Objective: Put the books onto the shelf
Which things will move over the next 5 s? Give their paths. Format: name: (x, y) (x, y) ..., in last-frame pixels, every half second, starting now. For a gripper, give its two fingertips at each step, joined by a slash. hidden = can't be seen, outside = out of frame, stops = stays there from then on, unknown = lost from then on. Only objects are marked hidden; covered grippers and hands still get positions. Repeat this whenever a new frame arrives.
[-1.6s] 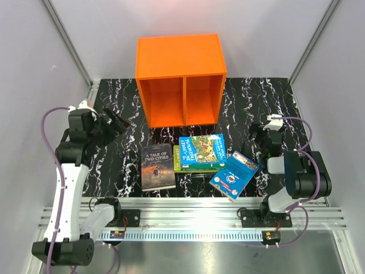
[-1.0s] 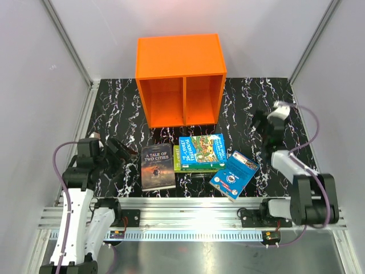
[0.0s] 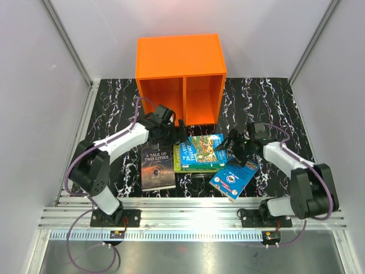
blue 26-Storey Treehouse book: (202, 150) (204, 148) (206, 147) (208, 137) (211, 128) (201, 126) (190, 125) (183, 121) (193, 107) (200, 106) (201, 107)
robot's left gripper: (173, 150)/(190, 144) (183, 149)/(201, 147) (185, 154)/(203, 153) (183, 152)/(202, 152) (170, 143)/(190, 144) (149, 158)/(169, 156) (134, 170)/(155, 165) (124, 179)/(145, 173) (122, 181)/(143, 175) (119, 186)/(141, 179) (119, 188)/(140, 182)
robot's right gripper: (215, 150)/(227, 163) (212, 151)/(224, 163) (218, 148)/(228, 155) (222, 145)/(226, 148) (226, 124)/(229, 126) (220, 103)/(224, 104) (214, 96)/(218, 98) (189, 105)/(193, 107) (198, 88)/(203, 89) (210, 100)/(213, 102) (213, 101)/(216, 103)

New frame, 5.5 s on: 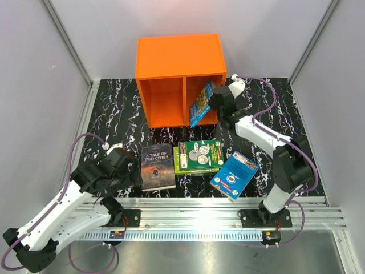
dark green book with coins: (201, 155) (201, 155) (201, 155) (201, 155) (201, 155) (201, 155) (201, 155) (201, 155) (202, 155) (207, 156) (215, 136)
robot's left gripper: (120, 187)/(141, 181) (120, 188)/(141, 183) (121, 187)/(142, 183) (122, 186)/(143, 182) (139, 176)/(159, 173) (169, 160)/(188, 157) (171, 163)/(190, 161) (176, 163)/(195, 162) (180, 162)/(199, 162) (184, 162)/(203, 161) (185, 161)/(205, 158)
robot's right gripper: (214, 97)/(217, 99) (210, 96)/(214, 99) (210, 99)/(217, 105) (209, 108)/(225, 117) (216, 141)/(233, 148) (212, 169)/(228, 177) (223, 155)/(237, 166) (213, 150)/(224, 160) (213, 155)/(221, 163) (223, 158)/(225, 160) (231, 140)/(234, 142)

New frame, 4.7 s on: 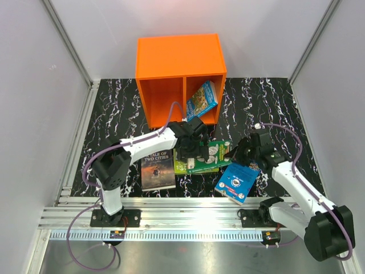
dark green book with coins: (209, 156) (218, 126) (211, 108) (203, 106) (201, 99) (202, 96) stops
robot's left gripper: (187, 162)/(206, 161) (178, 165)/(198, 162) (160, 171)/(180, 167) (147, 180)/(168, 174) (135, 190)/(155, 182) (126, 197)/(146, 188) (126, 197)/(145, 188) (126, 197)/(146, 188) (127, 197)/(146, 189) (130, 194)/(150, 187) (162, 166)/(182, 163)
robot's right gripper: (226, 157)/(228, 158) (232, 126)/(235, 128) (225, 105)/(228, 106) (215, 101)/(219, 102) (210, 94)/(214, 95) (209, 89)/(212, 90) (207, 94)/(210, 95) (211, 91)/(214, 93) (208, 85)/(223, 95) (223, 92)/(241, 103) (209, 156)/(225, 163)

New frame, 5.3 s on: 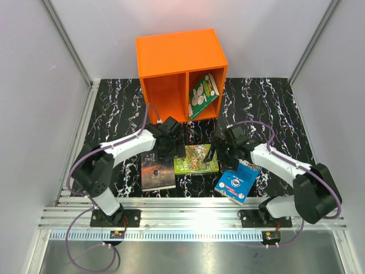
lime green 65-Storey Treehouse book: (196, 159) (196, 159) (194, 158) (190, 156) (186, 157) (180, 164) (181, 154) (182, 147) (184, 147) (188, 145) (194, 143)
dark A Tale of Two Cities book: (158, 167) (158, 167) (158, 168) (156, 171) (151, 174) (144, 180) stops
robot's left gripper: (164, 162)/(183, 159) (167, 162)/(186, 161) (168, 163)/(186, 162) (169, 163)/(187, 162) (167, 168)/(185, 167) (169, 160)/(188, 165) (169, 162)/(188, 171) (173, 162)/(192, 171) (175, 152)/(191, 162) (184, 152)/(187, 154) (187, 151)/(190, 153)
robot's right gripper: (205, 161)/(221, 169) (208, 153)/(222, 162) (211, 151)/(215, 154) (208, 144)/(211, 146) (200, 145)/(200, 145) (197, 153)/(197, 153) (199, 153)/(199, 153) (198, 146)/(198, 146) (199, 142)/(199, 142) (198, 138)/(203, 141) (207, 133)/(225, 141)

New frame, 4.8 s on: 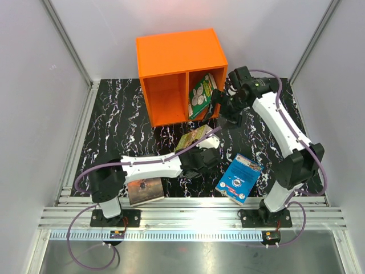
lime green 65-Storey Treehouse book: (192, 144) (197, 143) (195, 144) (192, 150) hidden (171, 158) (171, 158) (171, 158) (174, 157) (176, 162) (180, 171)
dark A Tale of Two Cities book: (144, 180) (144, 180) (144, 180) (144, 180) (144, 180) (144, 180) (144, 180) (144, 180) (140, 181) (136, 182) (136, 182)
robot's left gripper: (186, 150)/(189, 152) (190, 151)/(193, 153) (193, 152)/(196, 155) (190, 158)/(194, 160) (180, 149)/(200, 153) (143, 152)/(167, 147) (138, 167)/(160, 165) (151, 173)/(170, 170) (160, 173)/(177, 169) (172, 174)/(187, 170) (151, 167)/(169, 165)
robot's right gripper: (204, 121)/(222, 129) (205, 135)/(222, 145) (206, 134)/(218, 141) (206, 140)/(207, 140) (203, 141)/(203, 141) (208, 135)/(208, 135) (198, 143)/(213, 152) (179, 153)/(193, 161) (177, 150)/(184, 154) (183, 147)/(183, 147) (184, 159)/(184, 159)

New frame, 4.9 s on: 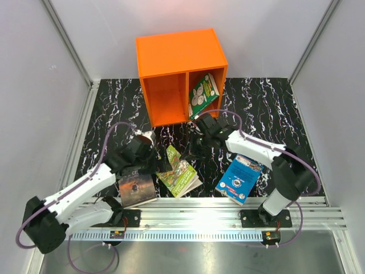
lime green 65-Storey Treehouse book: (179, 171) (185, 173) (190, 172) (191, 173) (186, 169) (183, 151) (185, 135) (188, 134) (193, 136) (208, 113) (207, 103)
robot's left gripper: (153, 170)/(171, 168) (155, 156)/(171, 155) (180, 151)/(180, 150) (177, 158)/(177, 158) (174, 157)/(175, 156) (170, 140)/(172, 139) (168, 127)/(169, 126) (167, 127)/(167, 126) (157, 146)/(160, 144) (142, 164)/(149, 161) (138, 172)/(145, 170)
robot's right gripper: (183, 160)/(183, 160) (192, 159)/(192, 159) (200, 159)/(200, 159) (200, 158)/(200, 158) (198, 136)/(209, 138) (209, 150)/(226, 158) (203, 147)/(215, 159) (197, 132)/(201, 143) (204, 130)/(207, 133) (215, 106)/(220, 107) (214, 95)/(219, 96)

